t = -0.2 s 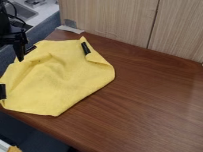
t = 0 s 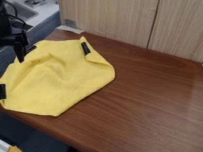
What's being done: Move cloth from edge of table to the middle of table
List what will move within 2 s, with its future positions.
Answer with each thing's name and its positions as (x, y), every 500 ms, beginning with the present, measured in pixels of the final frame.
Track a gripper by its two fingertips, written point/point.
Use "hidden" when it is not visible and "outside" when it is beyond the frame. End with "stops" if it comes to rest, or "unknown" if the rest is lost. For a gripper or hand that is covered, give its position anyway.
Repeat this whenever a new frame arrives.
yellow cloth: (56, 76) (56, 76) (56, 76) (61, 77) (71, 78)
black robot gripper: (0, 64)/(21, 62) (16, 64)/(38, 63) (30, 65)/(52, 64) (42, 66)/(63, 66) (54, 66)/(74, 67)

